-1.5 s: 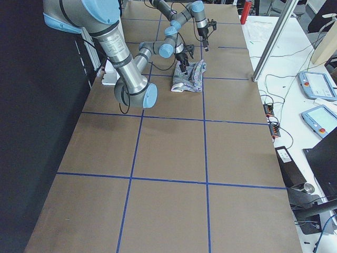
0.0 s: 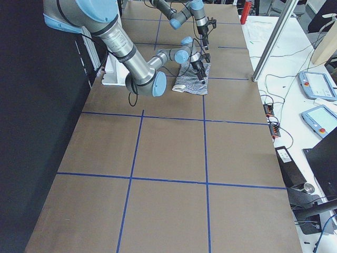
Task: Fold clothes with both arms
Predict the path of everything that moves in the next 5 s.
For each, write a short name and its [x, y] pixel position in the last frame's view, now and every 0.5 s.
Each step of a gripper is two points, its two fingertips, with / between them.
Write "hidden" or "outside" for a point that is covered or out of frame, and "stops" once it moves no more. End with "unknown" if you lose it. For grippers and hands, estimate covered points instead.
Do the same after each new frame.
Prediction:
robot's right gripper: [206, 78]/[205, 84] [220, 74]/[219, 81] [222, 68]/[221, 76] [206, 66]/[204, 74] [192, 71]/[190, 79] [188, 76]/[185, 84] [184, 78]/[182, 85] [181, 80]/[180, 87] [181, 79]/[179, 87] [189, 73]/[188, 81] [201, 79]/[203, 89]

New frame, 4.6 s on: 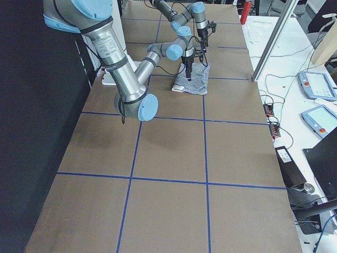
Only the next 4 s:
robot's left gripper: [207, 48]/[205, 54] [205, 41]/[202, 46] [206, 23]/[202, 29] [202, 7]/[199, 12] outside/[194, 3] outside stops
robot's right gripper: [191, 72]/[190, 81] [203, 82]/[206, 92] [204, 110]/[209, 122] [190, 145]/[192, 161] [177, 160]/[177, 178] [175, 163]/[173, 181] stops

